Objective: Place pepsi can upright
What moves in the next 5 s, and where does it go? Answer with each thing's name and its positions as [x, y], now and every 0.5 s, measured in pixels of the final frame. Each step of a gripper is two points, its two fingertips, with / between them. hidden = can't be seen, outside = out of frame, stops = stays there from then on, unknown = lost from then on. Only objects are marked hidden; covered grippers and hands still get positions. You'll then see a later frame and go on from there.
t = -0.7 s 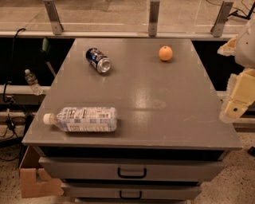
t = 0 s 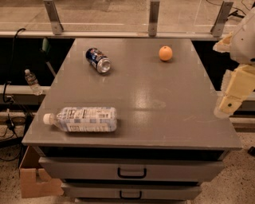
blue pepsi can: [98, 60] [98, 60] [98, 60] [98, 60] [98, 60] [98, 60] [98, 60] [99, 60] [103, 55] [107, 50] [107, 53]
robot gripper with yellow fingers: [219, 115]/[215, 48] [176, 94]/[183, 42] [132, 74]/[152, 35] [103, 66]/[128, 36] [82, 60]/[114, 39] [73, 59]/[109, 41] [79, 63]/[106, 48] [87, 65]/[104, 54] [90, 59]/[105, 49] [92, 50]/[107, 41] [92, 51]/[104, 39]

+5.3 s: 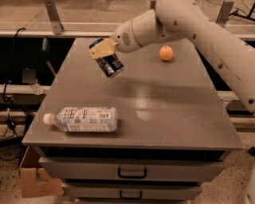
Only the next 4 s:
blue pepsi can: [106, 58] [122, 64] [133, 69] [137, 74] [139, 80] [140, 85] [141, 86] stops
robot gripper with yellow fingers: [91, 55]/[101, 41] [109, 60]/[117, 45] [121, 68]/[127, 50] [127, 76]/[131, 56] [129, 83]/[133, 62] [132, 90]/[135, 67] [141, 99]/[140, 63] [156, 102]/[154, 55] [179, 92]/[180, 43]

